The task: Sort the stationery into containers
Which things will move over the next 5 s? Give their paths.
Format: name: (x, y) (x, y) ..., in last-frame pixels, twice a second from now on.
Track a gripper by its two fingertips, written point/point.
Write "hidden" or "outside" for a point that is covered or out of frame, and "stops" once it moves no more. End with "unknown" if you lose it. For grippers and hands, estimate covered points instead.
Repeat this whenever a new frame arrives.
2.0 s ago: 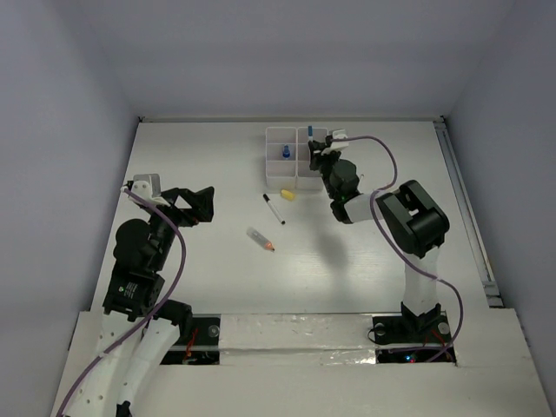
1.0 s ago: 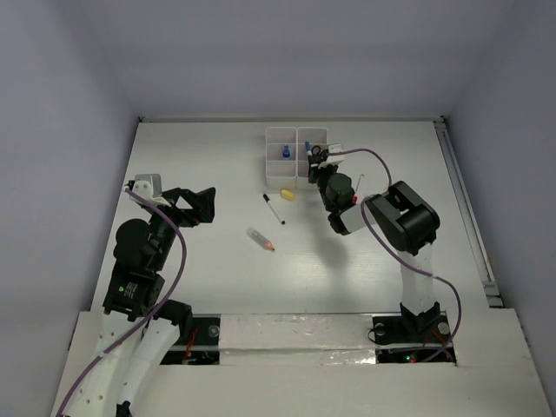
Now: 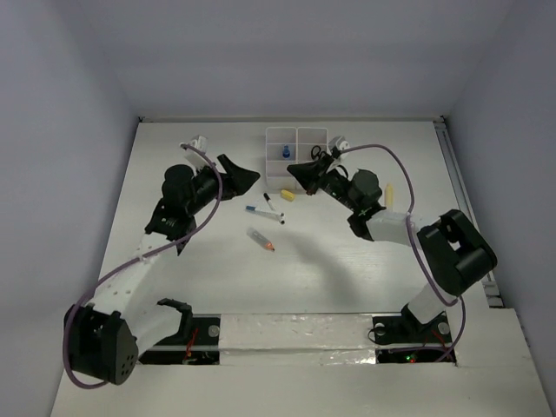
blue-capped marker: (264, 212) (253, 221) (253, 222) (254, 221) hidden hidden (306, 149) (307, 159) (310, 175) hidden (310, 176)
robot's left gripper: (244, 176)/(258, 173) (219, 185)/(238, 179) (186, 177)/(218, 174) (184, 181)/(217, 180) (181, 186)/(215, 185) (175, 186)/(208, 184) (182, 186)/(215, 185) stops
robot's right gripper: (287, 166)/(287, 166) (251, 189)/(252, 188) (233, 221)/(241, 210) (241, 215)/(242, 213) (245, 211)/(246, 210) (268, 151)/(270, 150) (304, 128)/(306, 127) (304, 141)/(306, 140) (299, 144)/(315, 138) (256, 182)/(263, 177) (265, 206)/(276, 199)

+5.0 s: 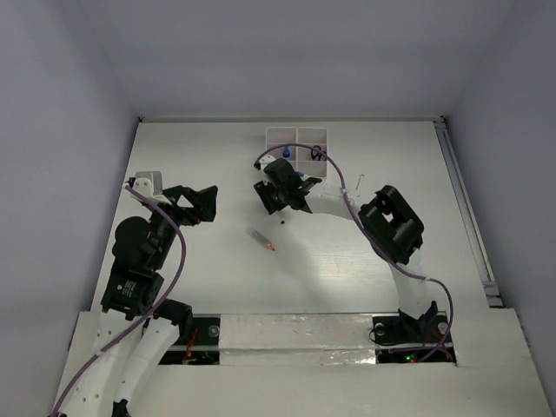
black-capped marker: (274, 208) (275, 208) (276, 210) (281, 209) (315, 153) (307, 148) (311, 155) (310, 170) stops
robot's right gripper: (265, 206)/(276, 199) (260, 200)/(266, 196) (266, 205)/(268, 203) (270, 202)/(272, 201) (308, 136)/(310, 136) (303, 136)/(305, 136) (307, 145)/(309, 144) (304, 152)/(314, 148) (332, 137)/(334, 137) (356, 179)/(368, 182) (352, 179)/(359, 180)

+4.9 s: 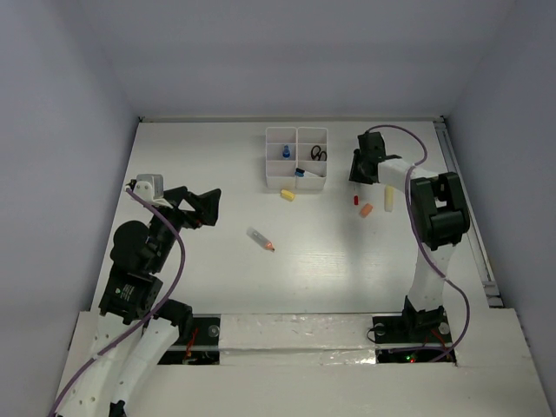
red-capped marker: (356, 189) (354, 188) (345, 165) (313, 147) (310, 150) (313, 159) (310, 173) stops
grey highlighter with orange tip: (261, 239) (261, 239) (261, 239) (261, 239) (261, 239) (261, 239) (261, 239) (261, 239) (261, 239) (262, 239) (257, 227)
robot's right gripper: (352, 179)/(359, 180) (353, 178)/(354, 178) (349, 161)/(349, 161) (313, 133)/(313, 133) (308, 135)/(308, 135) (311, 146)/(311, 146) (305, 148)/(318, 144) (264, 188)/(265, 187) (250, 259)/(265, 248) (250, 255)/(266, 246) (248, 235)/(267, 226)

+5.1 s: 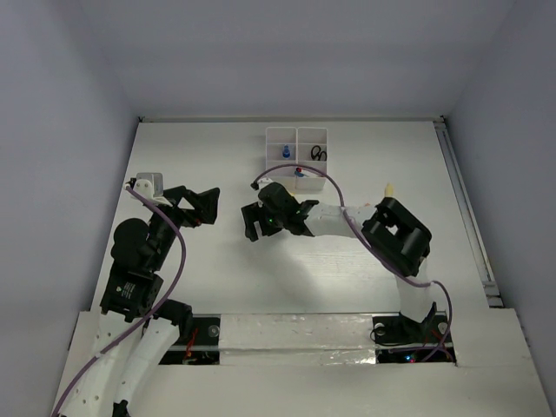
grey highlighter with orange tip: (256, 225) (252, 216) (254, 215) (254, 214) (256, 214) (260, 201) (259, 198) (256, 199) (254, 203) (254, 199) (247, 188)
robot's left gripper: (185, 185)/(218, 187) (185, 185)/(218, 187) (185, 186)/(217, 187) (192, 194)/(221, 193) (193, 195)/(223, 194) (224, 212)/(246, 212) (247, 213)/(259, 213) (253, 210)/(263, 210) (262, 209)/(264, 208) (259, 215)/(260, 215) (255, 202)/(257, 203)
robot's right gripper: (248, 233)/(268, 224) (245, 221)/(264, 214) (251, 213)/(256, 212) (245, 217)/(261, 210) (253, 217)/(259, 215) (261, 207)/(267, 205) (253, 193)/(259, 191) (250, 190)/(255, 188) (248, 194)/(253, 192) (261, 196)/(275, 190) (350, 203)/(357, 205)

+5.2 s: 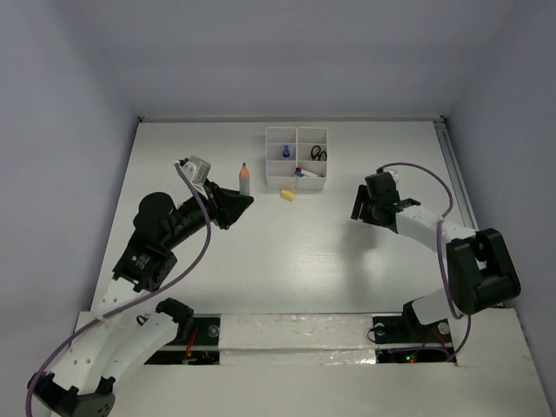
grey highlighter with orange tip: (244, 182) (246, 193) (242, 192) (238, 189) stops
orange highlighter cap: hidden hidden (340, 214) hidden hidden hidden hidden hidden hidden (290, 225) (282, 198)
robot's left gripper: (250, 195)/(252, 197) (250, 205)/(252, 207) (245, 203)/(248, 204) (242, 200)/(244, 201) stops
robot's right gripper: (355, 214)/(373, 218) (358, 207)/(366, 209) (294, 239)/(299, 236) (288, 240)/(302, 229) (278, 251)/(294, 240) (277, 255)/(293, 247) (277, 244)/(295, 236) (280, 237)/(297, 229) (283, 227)/(295, 222) (285, 221)/(289, 220) (286, 195)/(292, 193)

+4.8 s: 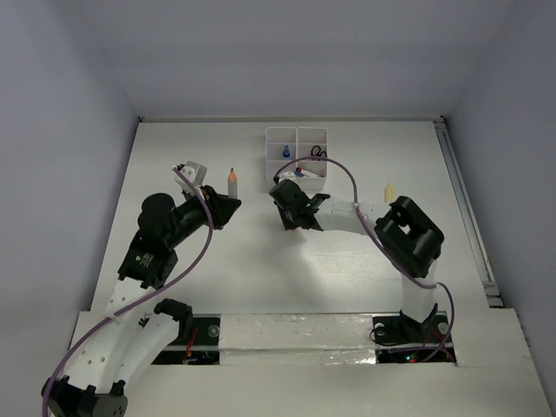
grey highlighter with orange tip: (232, 187) (236, 188) (237, 189) (237, 189) (231, 187) (230, 187) (228, 189) (233, 207) (232, 221) stops
orange highlighter cap: (292, 224) (267, 160) (239, 154) (233, 157) (234, 157) (230, 163) (227, 169) (233, 190) (234, 205) (233, 213) (235, 211)
robot's left gripper: (236, 198)/(239, 199) (240, 199)/(242, 200) (241, 200)/(243, 201) (240, 199)/(242, 200) (235, 197)/(237, 198) (234, 197)/(237, 198) (231, 198)/(234, 199) (235, 217)/(238, 218) (234, 233)/(236, 234) (231, 237)/(233, 238) (234, 235)/(238, 235)
robot's right gripper: (288, 220)/(294, 218) (264, 144)/(270, 143) (230, 148)/(236, 147) (228, 152)/(234, 151) (228, 152)/(234, 151) (224, 158)/(230, 157) (220, 167)/(226, 166) (227, 190)/(232, 189) (229, 209)/(233, 208) (227, 215)/(231, 214) (231, 214)/(236, 213)

